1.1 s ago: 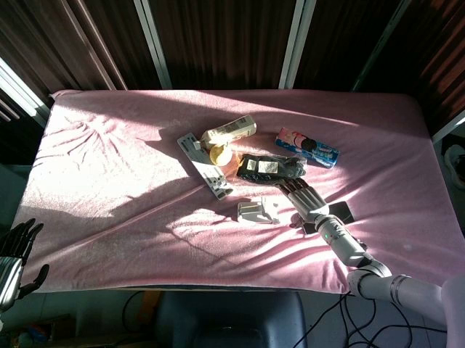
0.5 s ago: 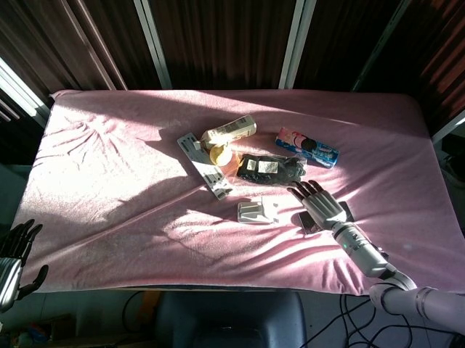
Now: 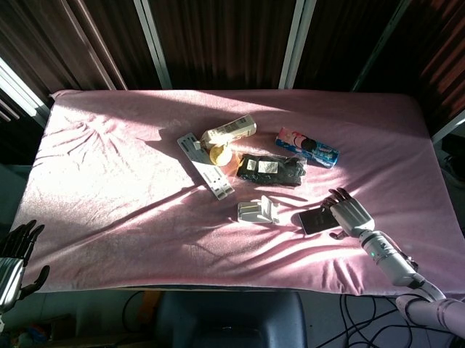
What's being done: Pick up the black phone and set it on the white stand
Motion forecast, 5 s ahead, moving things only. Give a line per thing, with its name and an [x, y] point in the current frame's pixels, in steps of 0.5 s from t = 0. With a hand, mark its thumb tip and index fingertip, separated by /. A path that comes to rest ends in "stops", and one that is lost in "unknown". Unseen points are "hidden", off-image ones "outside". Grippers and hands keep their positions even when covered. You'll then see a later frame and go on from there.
black phone: [326, 217] [326, 217] [326, 217] [326, 217] [326, 217] [324, 218] [318, 221] [314, 211] [294, 194] [263, 193] [259, 196]
right robot hand: [331, 234]/[322, 204] [331, 233]/[321, 204] [328, 232]/[318, 203] [326, 231]/[316, 205] [325, 231]/[315, 206] [326, 232]/[314, 207] [322, 235]/[310, 210] [315, 225]/[307, 198] [292, 209]/[293, 180] [262, 208]/[264, 185] [260, 211]/[261, 190]

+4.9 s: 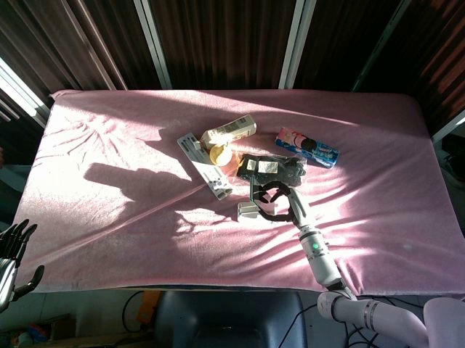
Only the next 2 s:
black phone: [259, 196] [260, 199] [262, 201] [263, 204] [263, 205]
right robot hand: [259, 211]/[261, 189] [260, 212]/[261, 193] [261, 215]/[262, 194] [261, 217]/[262, 196] [270, 222]/[274, 188]

